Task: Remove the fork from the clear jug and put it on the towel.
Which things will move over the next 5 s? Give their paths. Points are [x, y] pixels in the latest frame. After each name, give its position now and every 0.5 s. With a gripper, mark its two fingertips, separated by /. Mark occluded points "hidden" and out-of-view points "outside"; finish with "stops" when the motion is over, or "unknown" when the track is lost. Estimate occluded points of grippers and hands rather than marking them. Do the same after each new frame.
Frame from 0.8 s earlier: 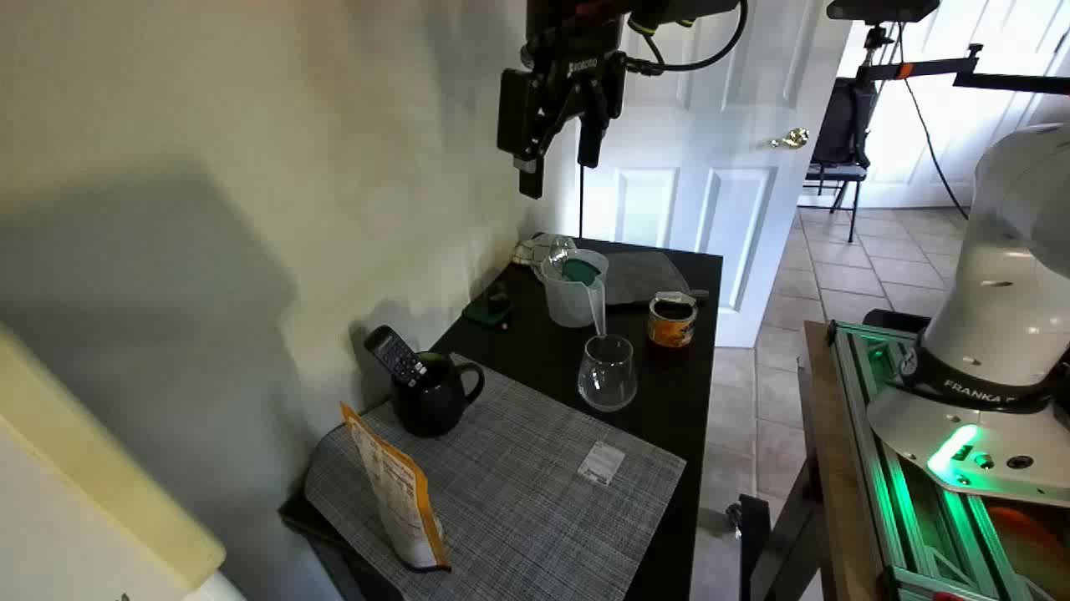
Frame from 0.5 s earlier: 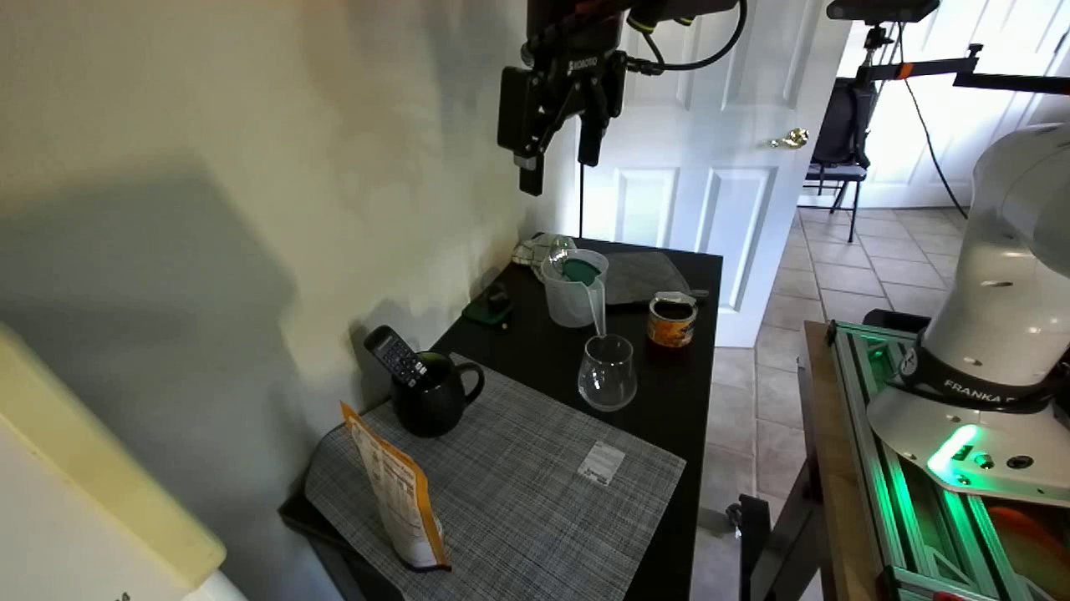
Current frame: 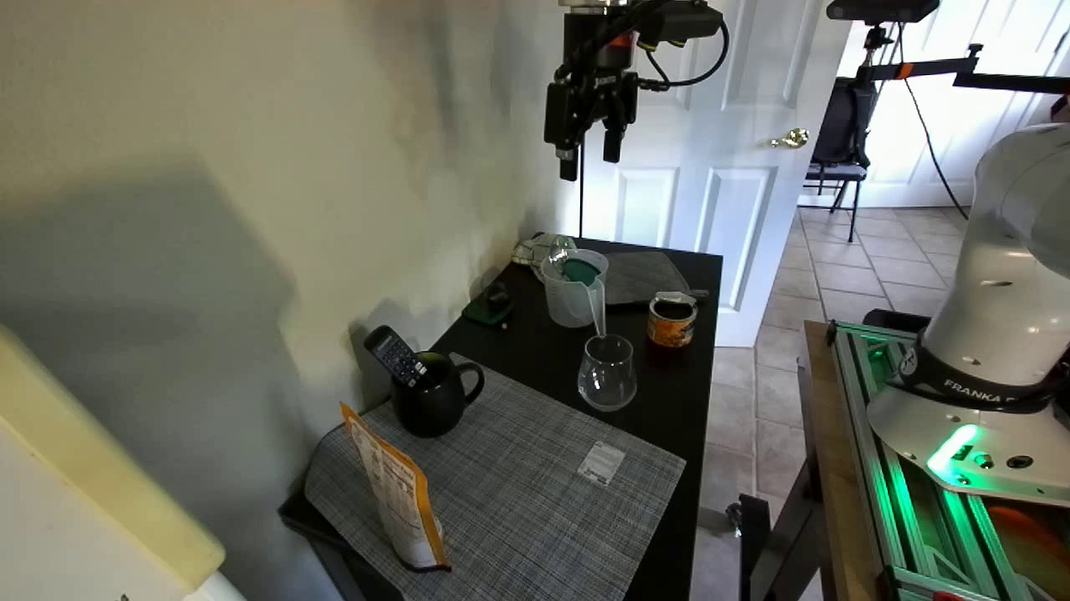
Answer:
gripper: [609, 161]/[571, 179] [624, 173]/[605, 182] [621, 174]/[603, 183] [626, 180]/[628, 178] [611, 176]/[620, 174] [604, 173]/[612, 172] [585, 184]/[596, 190] [572, 216]/[588, 224] [569, 230]/[579, 234] [565, 238]/[572, 240] [565, 243]/[568, 245]

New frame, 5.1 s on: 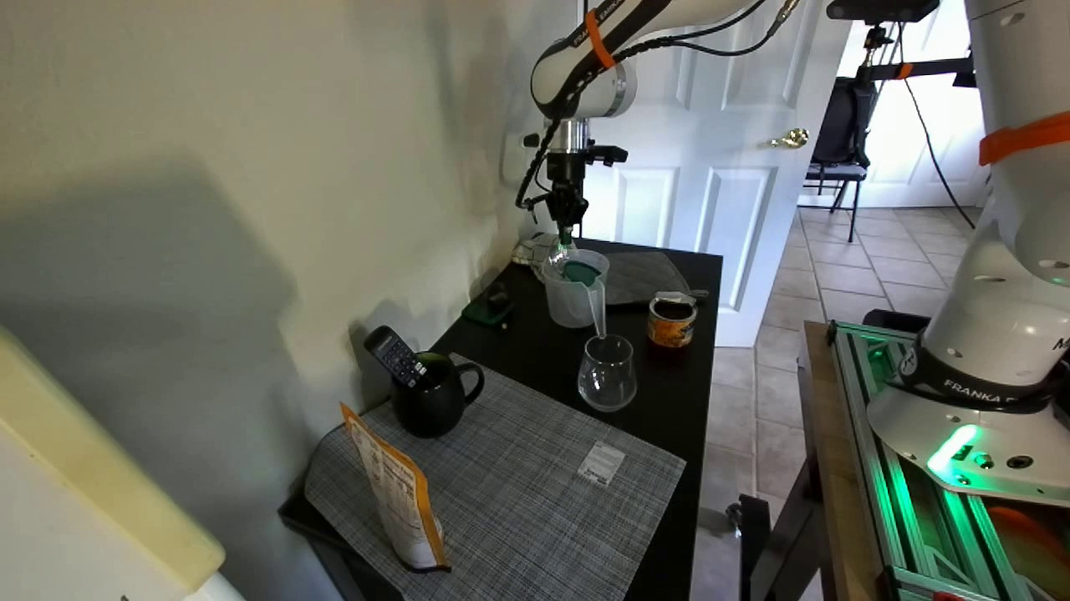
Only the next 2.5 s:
silver fork: [573, 274] [570, 253] [591, 236] [613, 219] [635, 202] [662, 243]
gripper: [566, 244]/[567, 244] [566, 217]/[566, 218] [565, 180]/[566, 180] [580, 143]/[581, 143] [627, 164]/[627, 164] [646, 205]/[647, 205]

